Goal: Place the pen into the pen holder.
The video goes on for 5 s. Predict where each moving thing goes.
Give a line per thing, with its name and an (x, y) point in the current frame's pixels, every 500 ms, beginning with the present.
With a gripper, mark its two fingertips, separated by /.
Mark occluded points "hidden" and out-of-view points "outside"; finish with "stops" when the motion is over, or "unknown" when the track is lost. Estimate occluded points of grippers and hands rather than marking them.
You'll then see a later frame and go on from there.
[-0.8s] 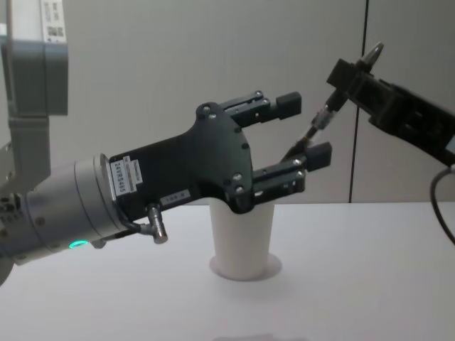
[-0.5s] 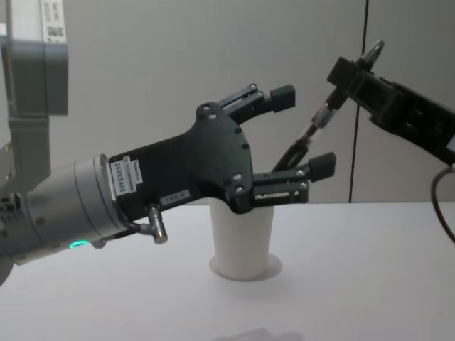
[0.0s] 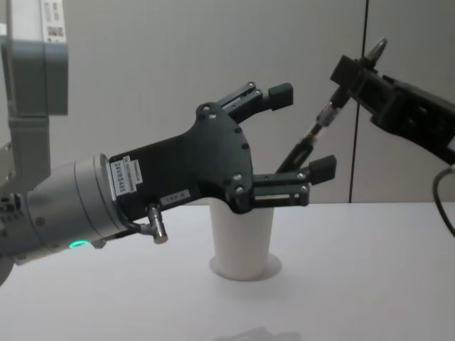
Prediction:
black pen: (331, 108) (343, 106) (354, 96) (327, 98) (291, 107) (266, 164) (251, 220) stops
right gripper: (338, 67)/(348, 67) (346, 66)/(357, 66) (353, 58)/(366, 58) (324, 63)/(337, 63) (289, 72)/(301, 72) (265, 76)/(292, 72) (251, 71)/(299, 63) (250, 56)/(316, 46) (277, 26)/(348, 18) (317, 11)/(391, 7) (361, 0)/(437, 0)

